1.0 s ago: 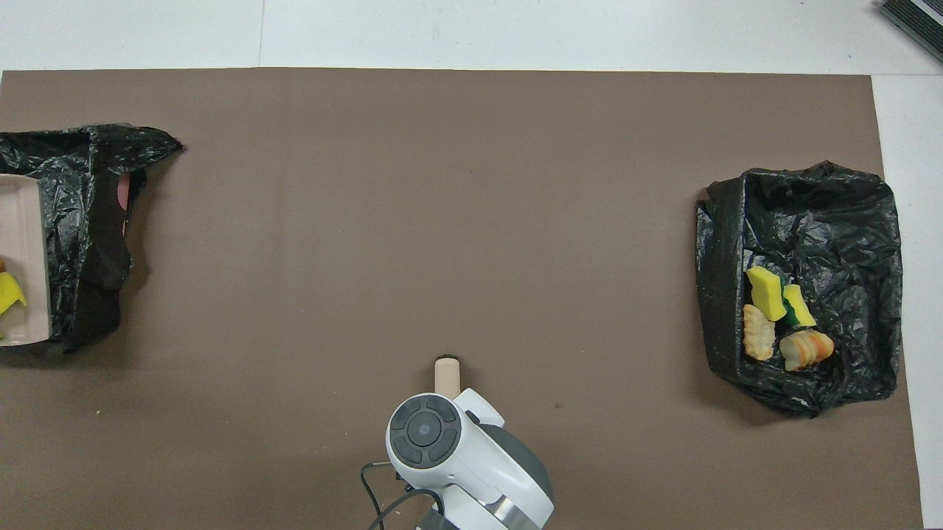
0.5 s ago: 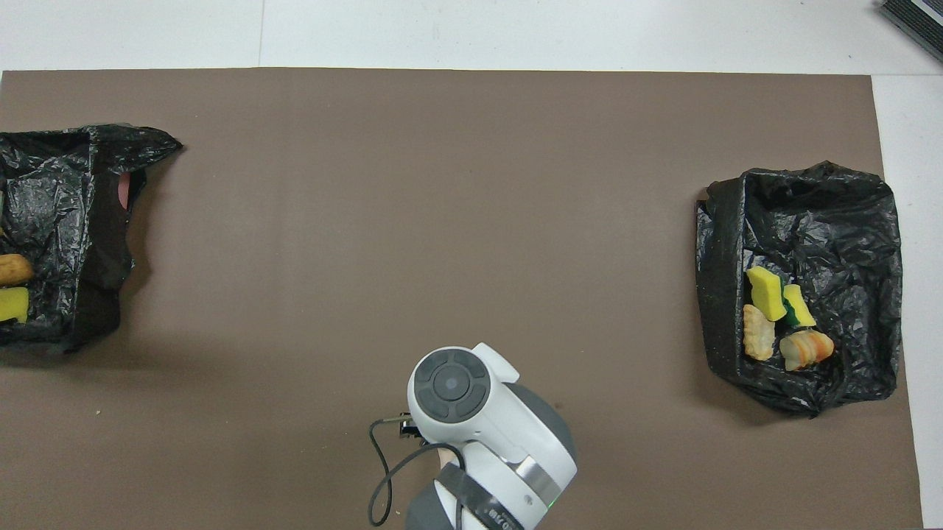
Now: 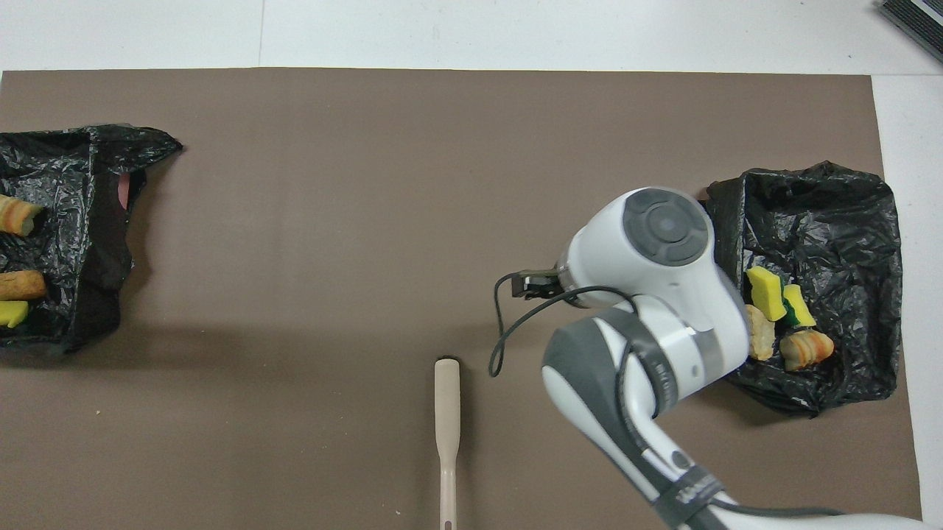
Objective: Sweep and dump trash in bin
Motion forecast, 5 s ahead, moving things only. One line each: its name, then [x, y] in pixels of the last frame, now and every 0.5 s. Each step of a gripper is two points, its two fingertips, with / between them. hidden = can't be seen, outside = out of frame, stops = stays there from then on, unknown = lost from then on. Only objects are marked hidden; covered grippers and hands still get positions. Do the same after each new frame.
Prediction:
beige dustpan: hidden [59, 211] [137, 199] [277, 189] [374, 184] [420, 191] [437, 209] stops
robot's left gripper: outside outside [153, 263]/[135, 249] [343, 252]/[323, 248] [419, 252]/[401, 253] [441, 260]/[422, 260] [448, 271]/[417, 271] [386, 248]/[324, 249] [197, 258]/[116, 254] [37, 288]/outside [41, 253]/outside
robot's right gripper: [578, 298]/[520, 298] [716, 234]/[653, 238] [880, 241]/[804, 245] [936, 264]/[851, 270] outside/[859, 270] stops

